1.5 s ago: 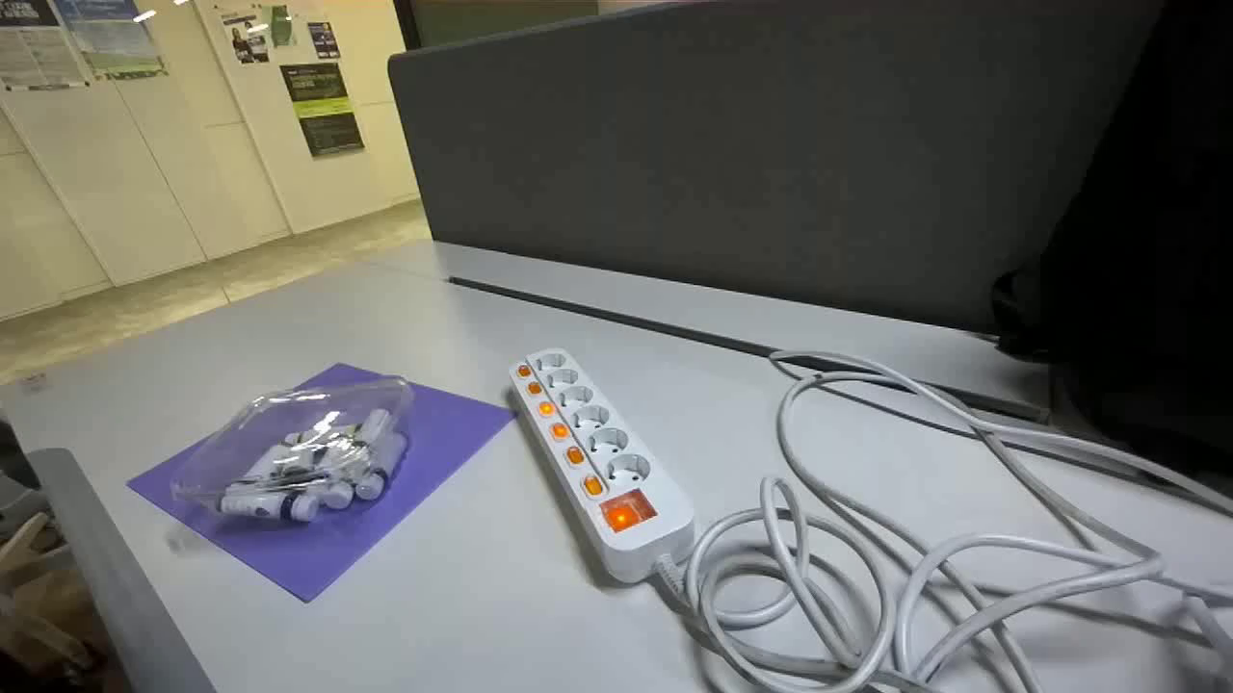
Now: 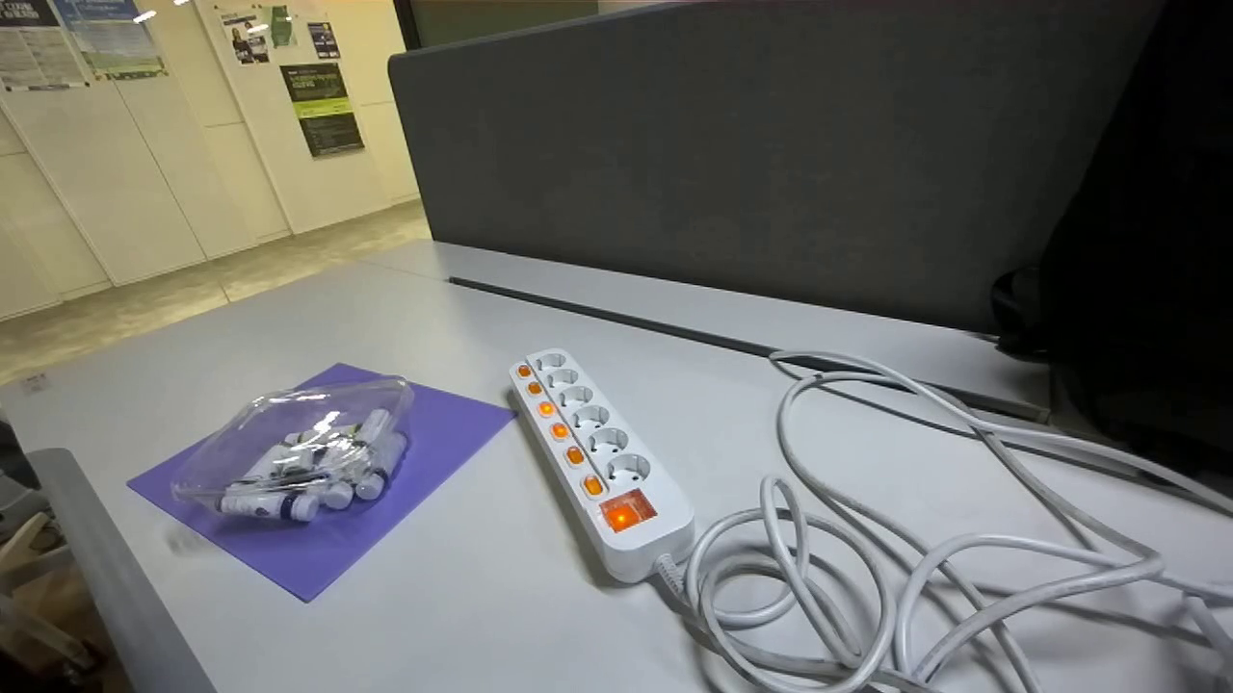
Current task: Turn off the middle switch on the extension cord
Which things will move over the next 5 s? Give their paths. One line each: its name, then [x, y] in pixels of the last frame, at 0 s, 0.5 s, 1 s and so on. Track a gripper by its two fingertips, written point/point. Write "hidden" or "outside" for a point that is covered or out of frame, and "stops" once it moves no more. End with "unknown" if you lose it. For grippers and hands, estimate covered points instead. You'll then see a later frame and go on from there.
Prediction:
black robot gripper: outside outside outside [429, 261]/[533, 280] [479, 303]/[554, 320] [530, 345]/[574, 360] [565, 379]/[587, 391] [559, 392]/[575, 401] [553, 405]/[564, 411] [549, 417]/[557, 421] [549, 428]/[556, 432]

